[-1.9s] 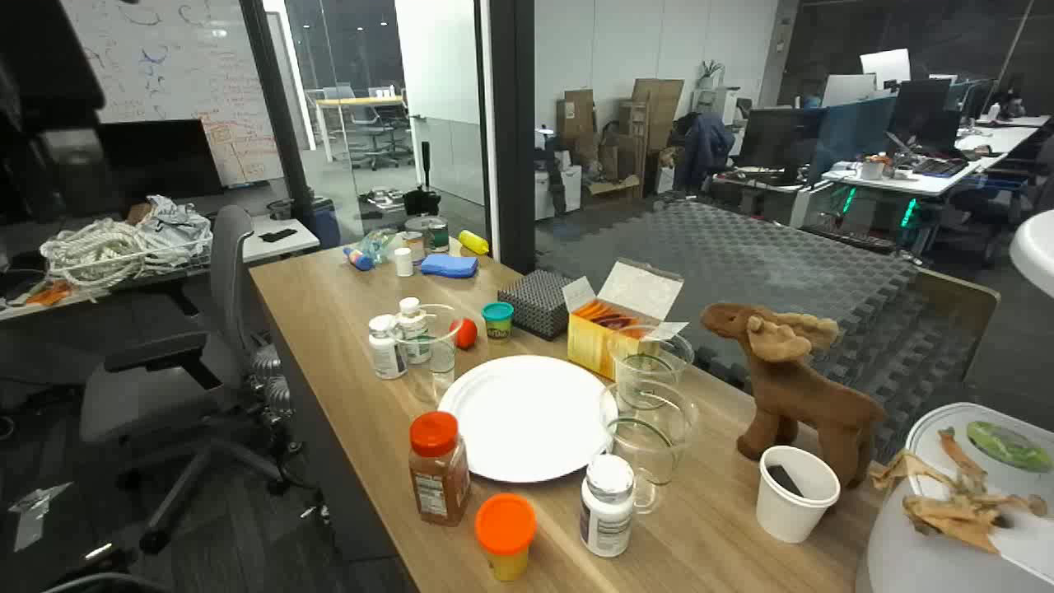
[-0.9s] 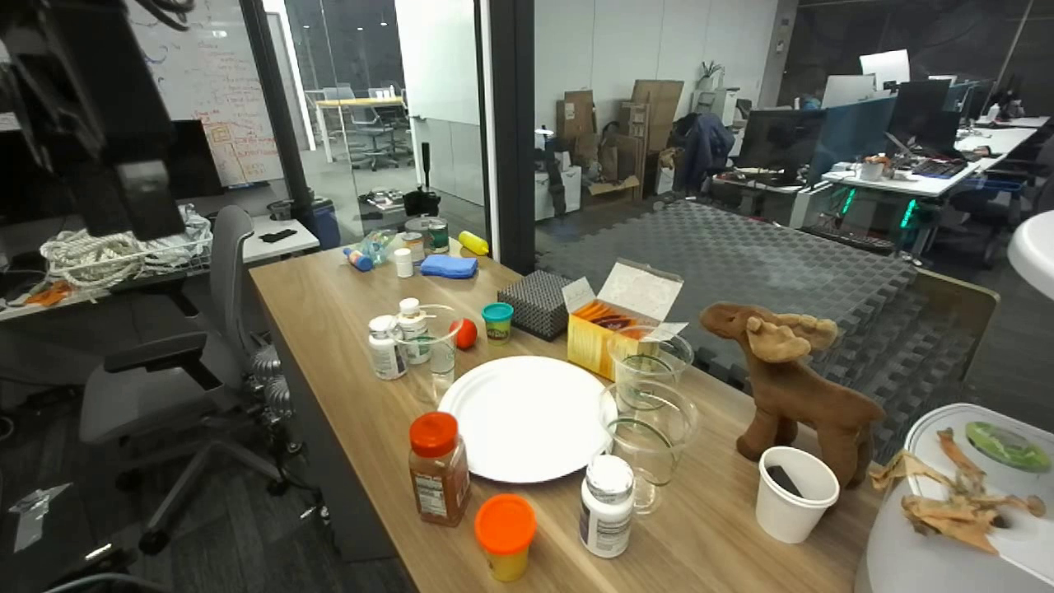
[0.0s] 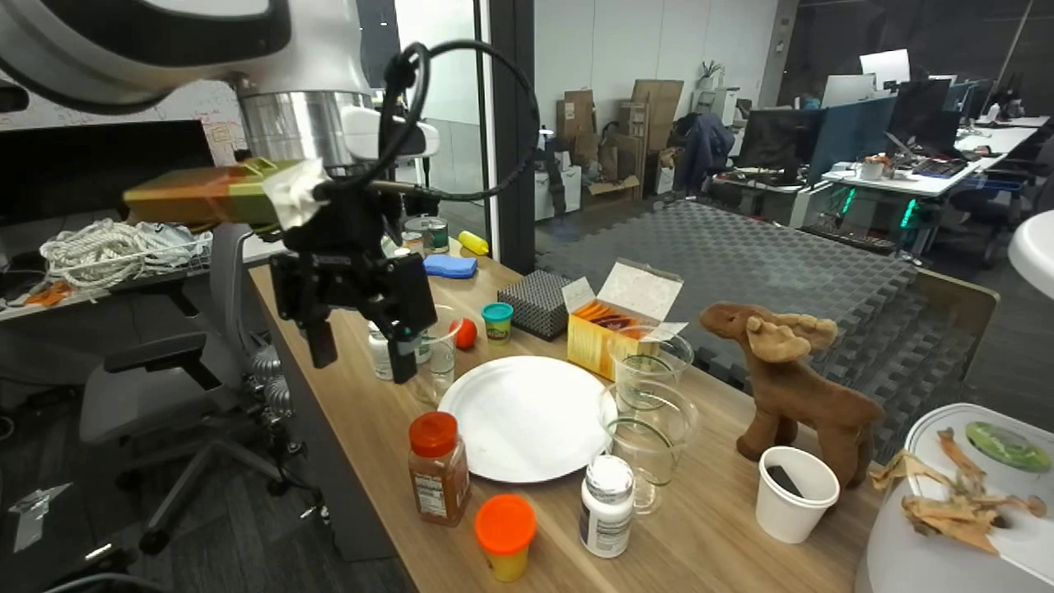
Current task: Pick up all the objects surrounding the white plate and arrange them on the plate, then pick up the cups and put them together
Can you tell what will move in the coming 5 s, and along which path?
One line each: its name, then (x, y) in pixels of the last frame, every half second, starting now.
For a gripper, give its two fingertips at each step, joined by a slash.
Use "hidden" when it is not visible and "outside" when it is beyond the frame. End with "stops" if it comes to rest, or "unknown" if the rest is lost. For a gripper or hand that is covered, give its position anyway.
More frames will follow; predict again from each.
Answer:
spice bottle with red lid: (438, 469) (438, 469) (438, 469) (444, 471) (444, 456) (454, 398) (465, 352) (495, 345) (525, 344) (541, 353) (552, 355)
gripper: (407, 377)/(332, 365) (457, 412)/(377, 398) (472, 441)/(393, 425) (464, 457)/(420, 446) (464, 450)/(422, 438) (468, 380)/(429, 364) (478, 328)/(453, 314) (499, 330)/(483, 316) (535, 327)/(521, 314) (544, 343)/(529, 329) (570, 345)/(552, 324)

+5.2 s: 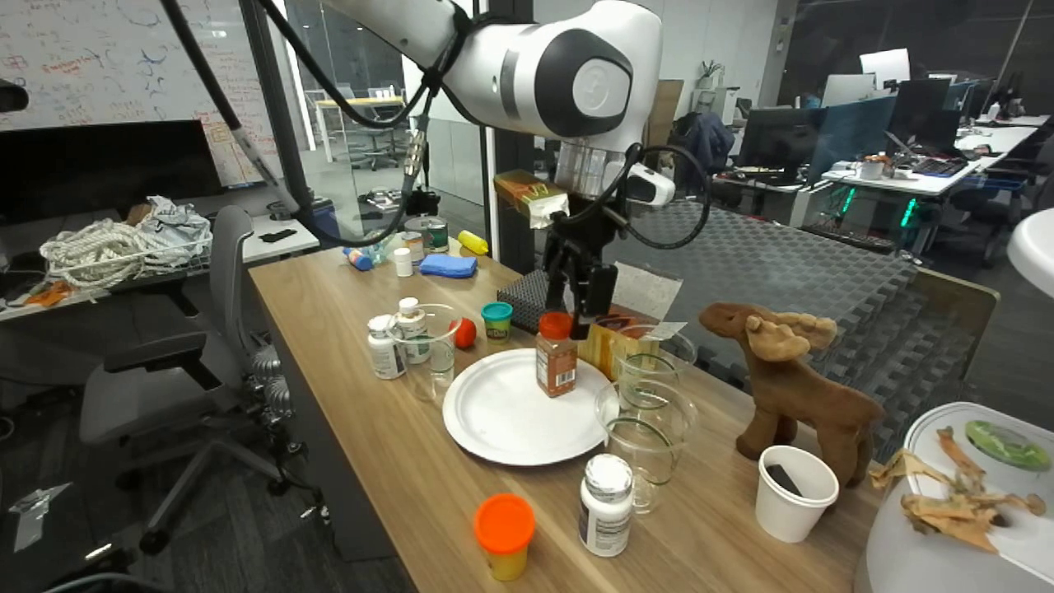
clear plastic cup: (430, 351) (430, 351) (430, 351) (430, 351) (430, 351) (430, 351) (430, 350) (433, 335) (437, 316) (493, 250) (587, 259)
gripper: (579, 340)/(555, 312) (544, 285)/(519, 258) (439, 264)/(424, 234) (411, 335)/(406, 295) (425, 356)/(424, 315) (425, 377)/(425, 334) (436, 359)/(436, 338) (436, 354)/(436, 352) (438, 330)/(438, 328) (487, 253)/(487, 250) (582, 263)/(582, 261)

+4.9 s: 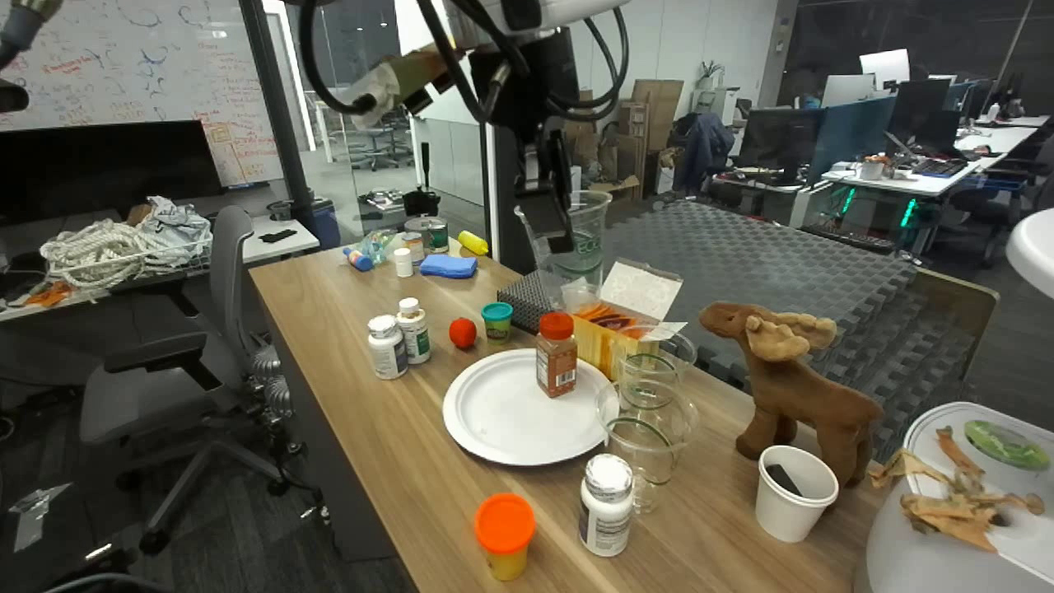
clear plastic cup: (573, 247) (625, 289) (662, 300) (659, 336) (655, 372) (655, 372) (655, 372) (655, 372) (655, 372) (655, 372) hidden
gripper: (565, 253)/(565, 251) (615, 295)/(616, 292) (651, 306)/(652, 304) (628, 330)/(632, 321) (635, 352)/(652, 313) (668, 374)/(691, 318) (621, 404)/(648, 343) (574, 419)/(605, 354) (571, 452)/(603, 386) (595, 470)/(626, 404) (606, 484)/(639, 419)

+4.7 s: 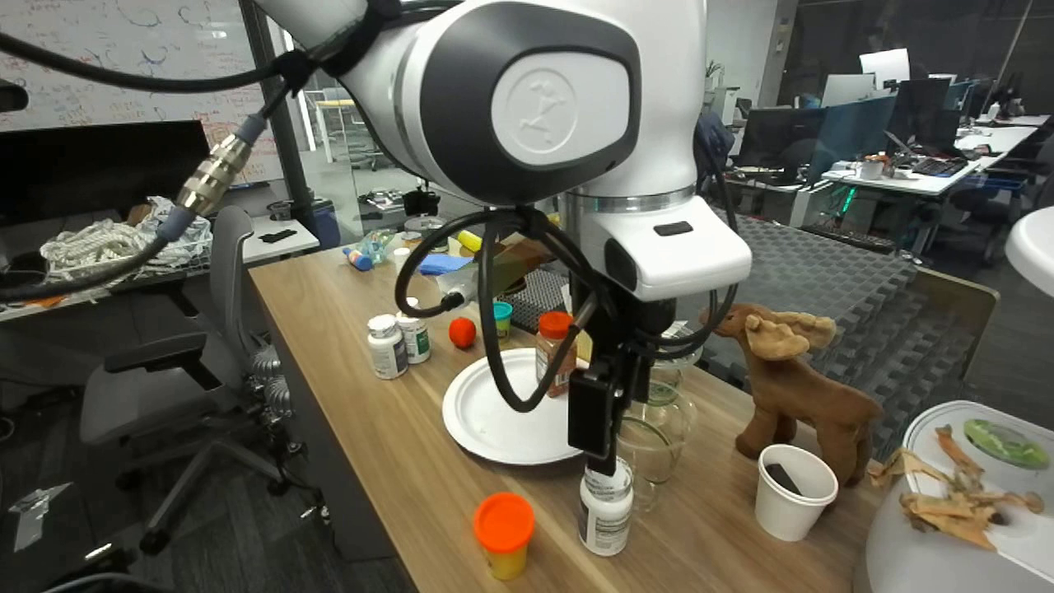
clear plastic cup: (644, 445) (647, 444) (655, 438) (671, 425) (687, 412) (685, 363) (662, 272) (649, 240) (650, 270) (657, 294) (660, 334)
gripper: (605, 471)/(636, 404) (609, 487)/(639, 428) (637, 467)/(647, 445) (650, 444)/(652, 439) (662, 426)/(664, 421) (689, 354)/(692, 349) (665, 226)/(668, 221) (624, 236)/(626, 232) (634, 267)/(636, 263) (644, 291)/(646, 287) (643, 311)/(655, 289)

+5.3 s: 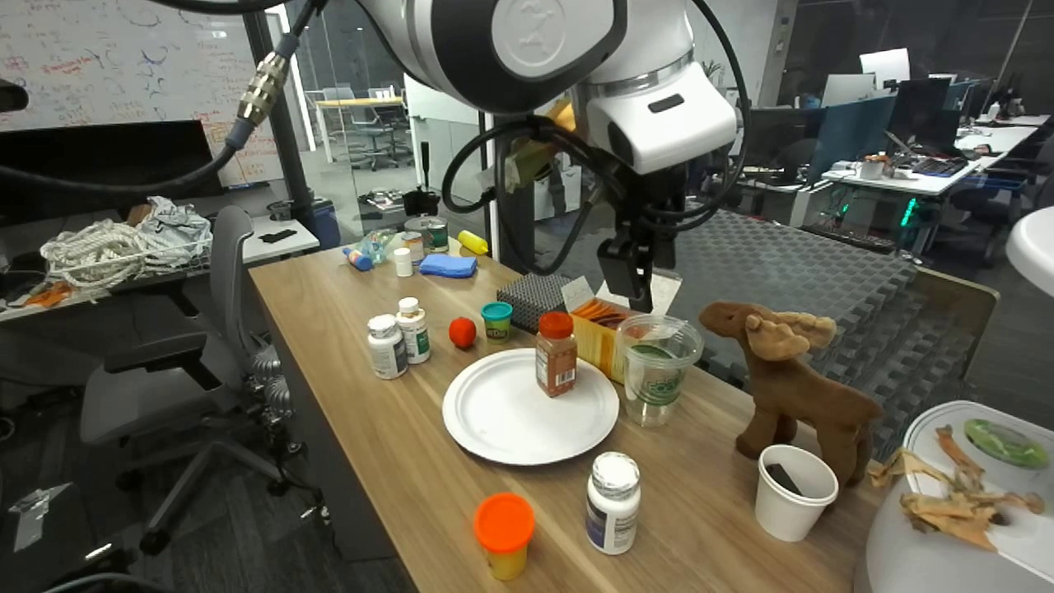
white pill bottle with blue label: (613, 504) (613, 504) (613, 504) (613, 504) (613, 504) (613, 504) (613, 504) (613, 505) (619, 516) (620, 464) (608, 424)
gripper: (644, 310)/(665, 271) (621, 326)/(636, 274) (581, 355)/(572, 306) (571, 353)/(560, 303) (600, 400)/(571, 347) (634, 465)/(601, 403) (648, 511)/(615, 437) (637, 527)/(606, 451) (634, 529)/(617, 483) (654, 518)/(636, 472) (609, 403)/(592, 374)

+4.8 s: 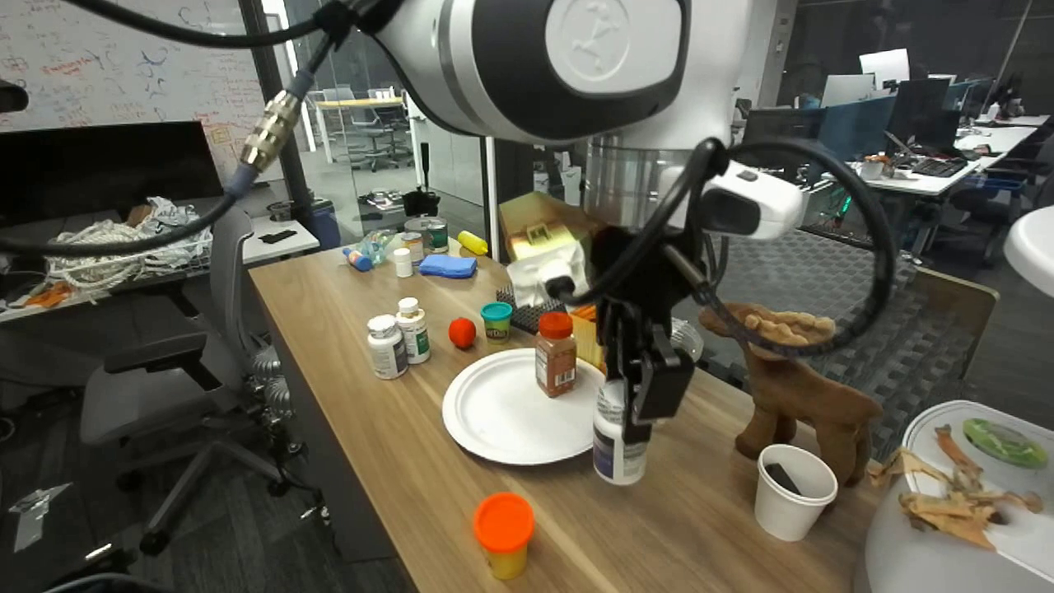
white pill bottle with blue label: (621, 433) (587, 411) (559, 392) (564, 393) stops
gripper: (638, 445)/(620, 408) (573, 380)/(559, 357) (573, 393)/(562, 372) (586, 393)/(579, 370) (584, 399)/(579, 374) (590, 398)/(582, 355) (614, 356)/(606, 314) (564, 269)/(546, 243) (511, 291)/(492, 272) (513, 375)/(502, 339) (508, 474)/(501, 409)

